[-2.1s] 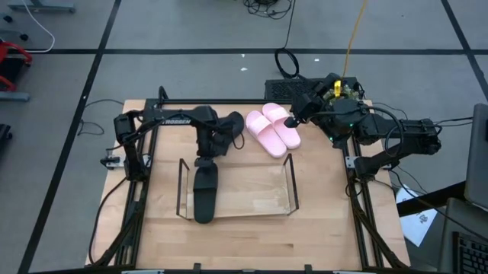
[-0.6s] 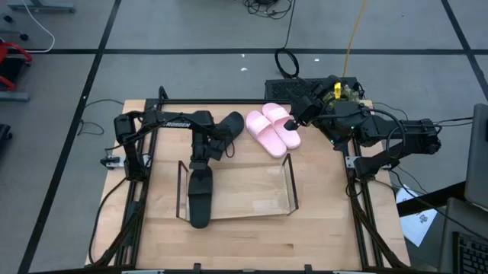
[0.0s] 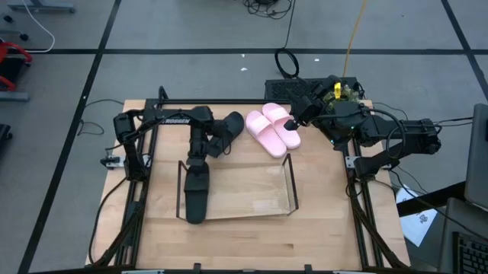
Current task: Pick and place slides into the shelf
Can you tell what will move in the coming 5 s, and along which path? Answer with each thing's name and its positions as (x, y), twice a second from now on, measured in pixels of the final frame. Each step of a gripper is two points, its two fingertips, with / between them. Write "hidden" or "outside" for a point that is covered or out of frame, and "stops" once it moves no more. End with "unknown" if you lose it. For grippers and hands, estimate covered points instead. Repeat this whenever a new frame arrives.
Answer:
robot's left gripper: (196, 176)/(196, 176) (196, 176)/(196, 176) (195, 174)/(195, 176) (195, 173)/(195, 176) (195, 174)/(195, 177) (193, 172)/(193, 175) (198, 159)/(198, 162) (227, 123)/(227, 128) (228, 131)/(228, 136) (231, 124)/(232, 128) (231, 118)/(234, 122)

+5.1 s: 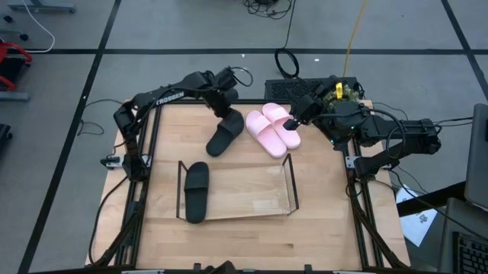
robot's left gripper: (232, 120)/(235, 123) (234, 128)/(238, 129) (230, 115)/(234, 116) (212, 89)/(216, 91) (219, 108)/(222, 110) (213, 125)/(214, 130) (219, 126)/(220, 131) (227, 126)/(226, 132) stops
robot's right gripper: (287, 88)/(297, 78) (301, 81)/(312, 72) (283, 91)/(292, 79) (256, 97)/(261, 85) (251, 98)/(257, 86) (252, 103)/(257, 91) (253, 103)/(257, 91) (254, 107)/(258, 95) stops

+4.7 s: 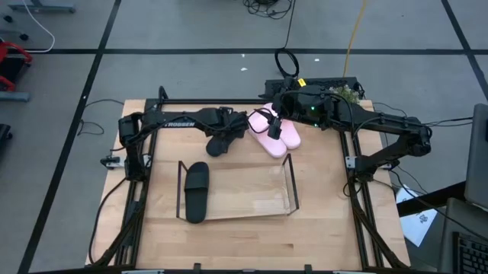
black slide sandal: (225, 134) (225, 134) (225, 134) (225, 134) (225, 134) (227, 134) (228, 133) (227, 129) (226, 124) (213, 134) (216, 167)
robot's left gripper: (227, 128)/(227, 133) (229, 128)/(228, 134) (230, 128)/(228, 133) (232, 127)/(231, 133) (231, 128)/(229, 133) (232, 124)/(231, 130) (231, 123)/(231, 128) (232, 124)/(232, 124) (227, 113)/(227, 113) (213, 123)/(213, 123) (216, 155)/(216, 155)
robot's right gripper: (255, 108)/(259, 96) (255, 108)/(259, 96) (255, 108)/(259, 97) (255, 108)/(259, 97) (254, 107)/(258, 95) (254, 107)/(258, 95) (254, 107)/(258, 95) (254, 107)/(258, 95) (254, 107)/(258, 95) (267, 72)/(277, 61) (278, 60)/(289, 50)

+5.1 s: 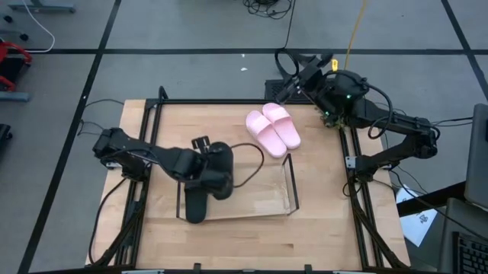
black slide sandal: (220, 170) (223, 182) (222, 188) stops
robot's left gripper: (218, 158)/(218, 158) (222, 169)/(222, 169) (224, 176)/(224, 176) (224, 177)/(224, 177) (222, 178)/(222, 178) (221, 179)/(221, 179) (222, 182)/(222, 182) (223, 184)/(223, 184) (223, 185)/(223, 185) (223, 185)/(223, 189) (226, 185)/(226, 193)
robot's right gripper: (278, 61)/(289, 51) (276, 64)/(287, 54) (276, 65)/(286, 55) (275, 69)/(285, 58) (271, 74)/(279, 63) stops

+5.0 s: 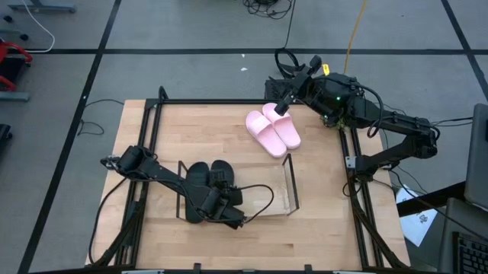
robot's left gripper: (226, 185)/(226, 193) (223, 187)/(225, 195) (215, 165)/(218, 174) (199, 118)/(204, 126) (214, 94)/(218, 102) (232, 85)/(236, 89) (228, 80)/(232, 84) (224, 73)/(227, 79) stops
robot's right gripper: (270, 76)/(279, 64) (270, 77)/(278, 66) (274, 95)/(279, 83) (279, 93)/(282, 82) (268, 96)/(269, 86) (277, 84)/(279, 73) (270, 86)/(273, 77) (288, 106)/(290, 97) (284, 120)/(284, 112) (284, 119)/(284, 111) (285, 124)/(285, 116)

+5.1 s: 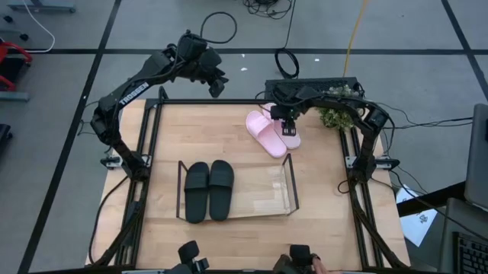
pink slide sandal: (281, 126) (282, 125) (282, 124) (287, 112) (287, 103) (277, 121) (258, 153) (256, 170) (263, 188) (266, 184) (269, 180)
robot's left gripper: (225, 74)/(228, 80) (225, 74)/(228, 80) (225, 74)/(228, 80) (227, 77)/(230, 83) (220, 70)/(224, 77) (211, 79)/(216, 83) (208, 84)/(213, 90) (202, 85)/(206, 92) stops
robot's right gripper: (286, 124)/(286, 116) (281, 118)/(281, 109) (279, 114)/(279, 109) (281, 105)/(281, 105) (290, 87)/(290, 87) (277, 104)/(277, 104) (260, 137)/(260, 137) (258, 156)/(258, 156) (265, 175)/(265, 175) (265, 165)/(265, 165) (276, 164)/(276, 164)

